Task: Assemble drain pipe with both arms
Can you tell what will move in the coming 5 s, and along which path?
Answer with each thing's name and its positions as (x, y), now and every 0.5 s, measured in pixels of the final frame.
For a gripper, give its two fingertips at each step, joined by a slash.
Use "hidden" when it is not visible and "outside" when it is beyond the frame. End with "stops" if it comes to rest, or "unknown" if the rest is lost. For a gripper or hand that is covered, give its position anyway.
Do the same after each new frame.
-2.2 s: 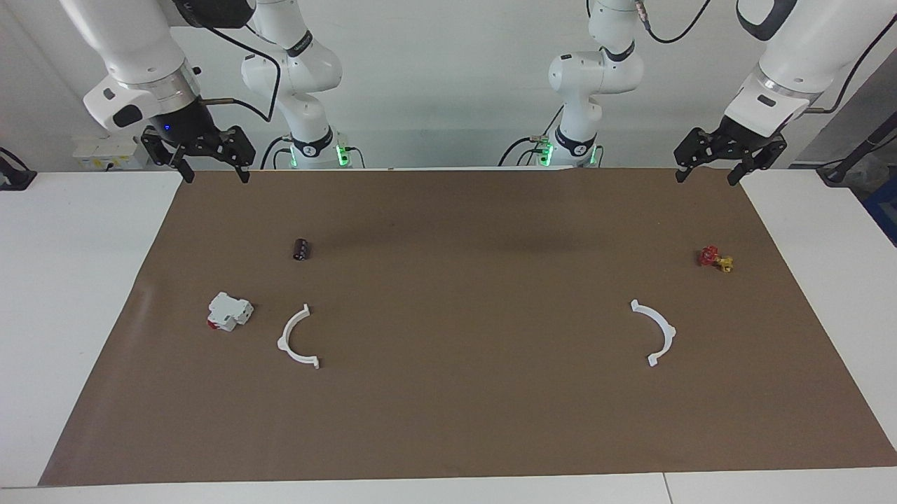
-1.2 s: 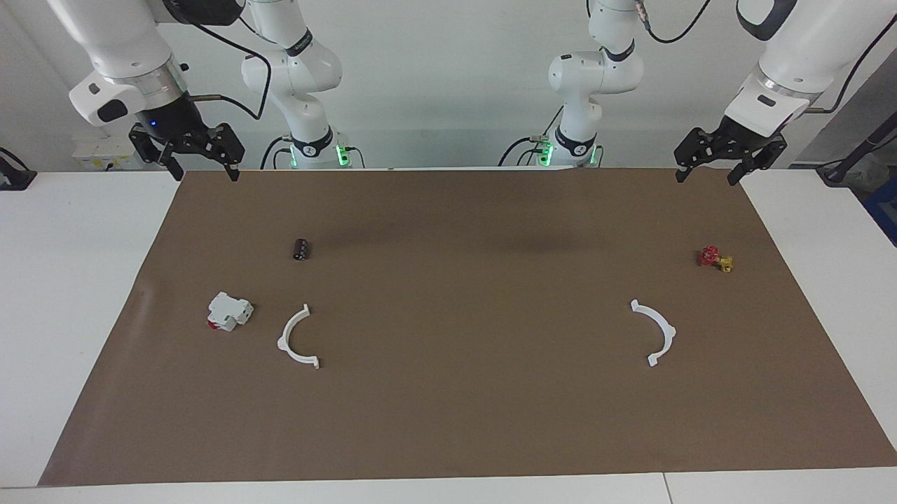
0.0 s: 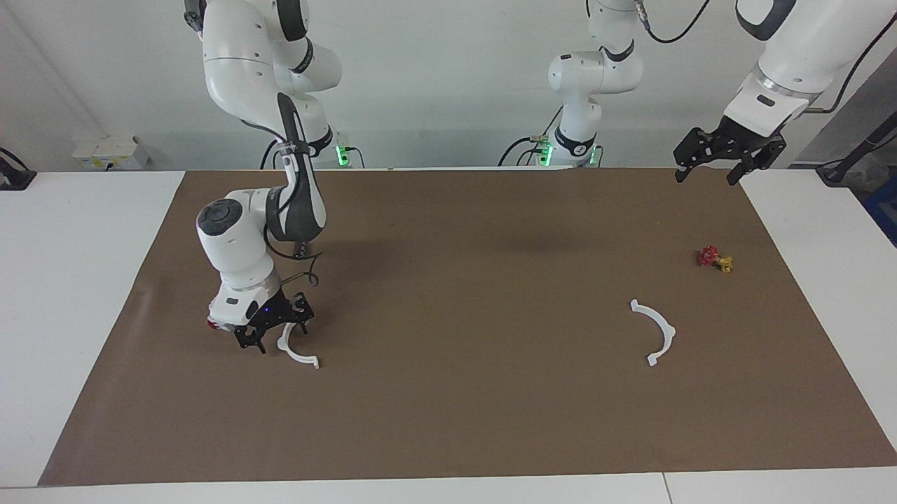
white half-ring pipe clamp: (294, 337) (294, 337) (305, 332) (324, 325) (423, 294) (436, 293) stops
robot's left gripper: (683, 178)/(732, 179) (683, 178)/(732, 179) (683, 178)/(732, 179) (683, 178)/(732, 179) (684, 178)/(732, 179) (690, 209)/(735, 209) (685, 255)/(727, 253) (676, 301)/(715, 298) (668, 327)/(705, 324) (666, 334)/(700, 331) (665, 334)/(696, 331)
robot's right gripper: (263, 345)/(302, 328) (270, 353)/(301, 339) (281, 351)/(290, 347) (337, 327)/(346, 324) (413, 296)/(422, 295) (423, 300)/(432, 299) (425, 304)/(434, 303) (425, 305)/(433, 304) (420, 305)/(438, 302) (399, 300)/(439, 295) (320, 280)/(364, 283)

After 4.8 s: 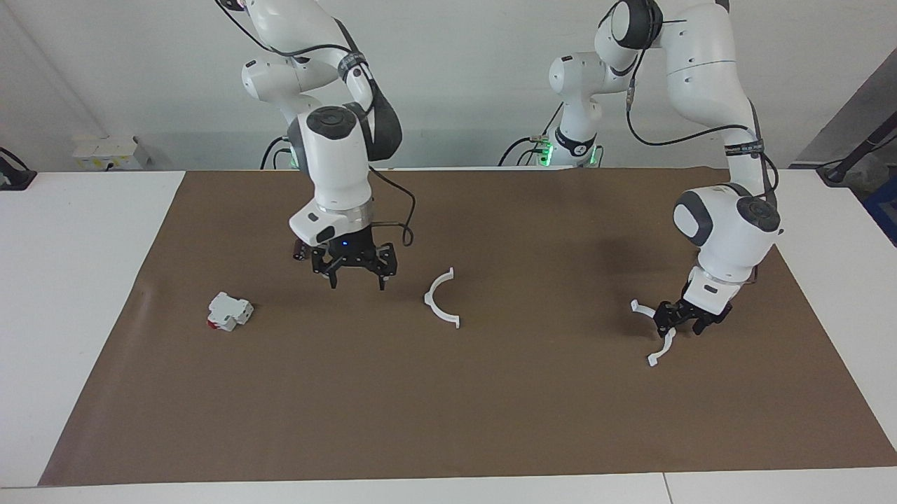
white half-ring pipe clamp: (657, 330) (657, 330) (656, 332) (607, 326) (535, 315) (501, 303) (483, 296) (482, 296) stops
robot's left gripper: (665, 334)/(698, 331) (667, 335)/(691, 332) (667, 333)/(675, 333) (620, 331)/(629, 332) (546, 321)/(555, 322) (506, 308)/(515, 308) (487, 298)/(495, 298) (489, 302)/(497, 302) (488, 304)/(496, 304) (486, 305)/(495, 305) (481, 301)/(489, 301)
robot's right gripper: (349, 290)/(392, 290) (285, 254)/(331, 260) (231, 207)/(279, 212) (198, 181)/(249, 185) (199, 182)/(249, 187) (203, 181)/(253, 185) stops

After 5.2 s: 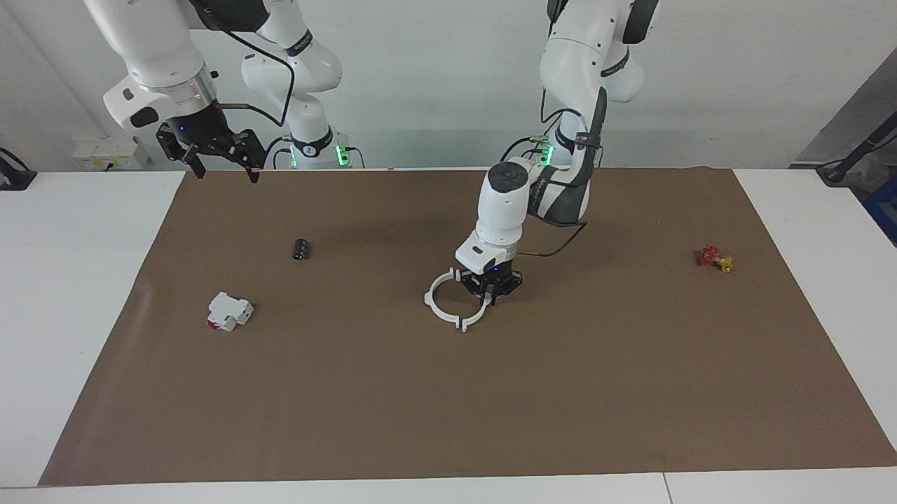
robot's left gripper: (481, 301)/(489, 301) (480, 300)/(488, 301) (480, 300)/(488, 301) (478, 301)/(486, 301) (478, 301)/(486, 301) (475, 301)/(490, 302) (464, 299)/(501, 300) (473, 302)/(511, 302) (519, 289)/(559, 288) (570, 272)/(611, 270) (627, 240)/(671, 239)

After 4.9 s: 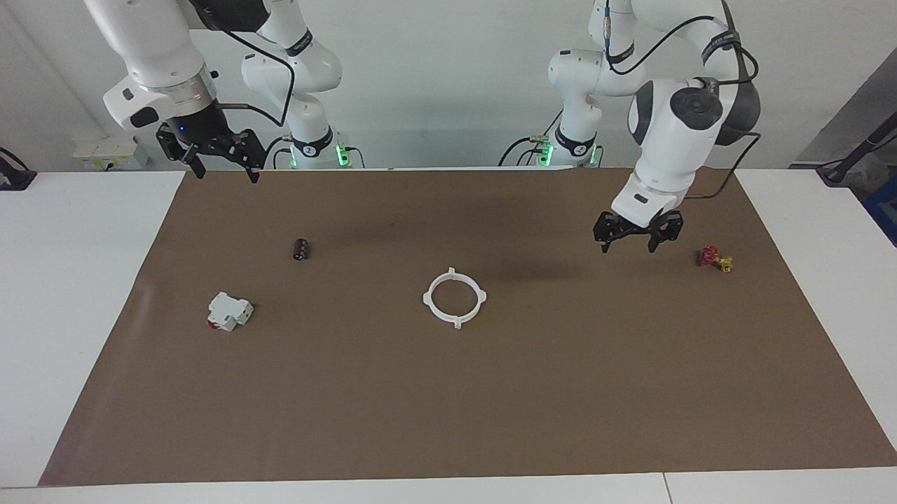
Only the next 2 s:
robot's left gripper: (607, 250)/(651, 249) (684, 213)/(729, 212) (715, 188)/(765, 188) (714, 183)/(765, 183) (700, 181)/(748, 181)

